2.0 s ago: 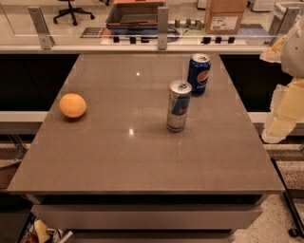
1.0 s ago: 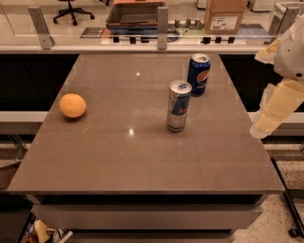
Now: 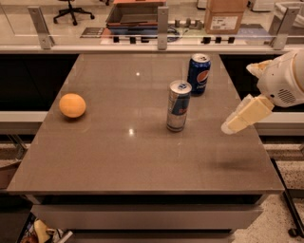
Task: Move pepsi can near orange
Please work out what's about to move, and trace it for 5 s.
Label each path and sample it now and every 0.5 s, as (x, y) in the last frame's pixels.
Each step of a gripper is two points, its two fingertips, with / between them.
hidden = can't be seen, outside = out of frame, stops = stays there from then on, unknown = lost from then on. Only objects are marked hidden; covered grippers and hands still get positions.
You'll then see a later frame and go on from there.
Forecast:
robot gripper: (225, 130)/(247, 68) (219, 119)/(246, 62) (214, 109)/(245, 57) (212, 107)/(243, 56) (204, 100)/(236, 53) (197, 93)/(227, 53) (192, 92)/(220, 59) (192, 86)/(208, 67) (192, 81)/(200, 70) (191, 81)/(198, 70) (190, 81)/(197, 70)

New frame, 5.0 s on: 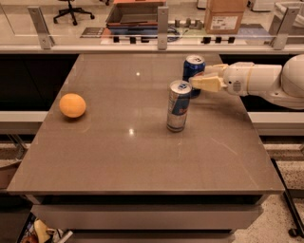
blue Pepsi can: (193, 76) (191, 71) (188, 61) (180, 53) (162, 59) (145, 68) (134, 74) (131, 74) (127, 68) (121, 64) (114, 68)
silver Red Bull can: (179, 106) (179, 106) (179, 106) (179, 106) (179, 106) (178, 106) (174, 106) stops
robot gripper: (190, 81)/(197, 70) (188, 76)/(195, 65) (185, 67)/(191, 55) (177, 60)/(184, 47) (158, 66)/(166, 52) (141, 75)/(150, 61) (131, 81)/(139, 65) (127, 81)/(135, 65) (123, 76)/(131, 60) (117, 72)/(126, 54) (110, 77)/(119, 58)

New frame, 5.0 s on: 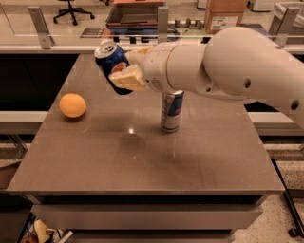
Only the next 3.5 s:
blue Pepsi can: (114, 68) (105, 82) (99, 94) (98, 102) (99, 108) (99, 107) stops
robot gripper: (110, 77)/(119, 58) (101, 92)/(111, 73) (94, 104)/(105, 86) (93, 112)/(103, 94) (94, 116)/(104, 100) (93, 115)/(103, 100) stops

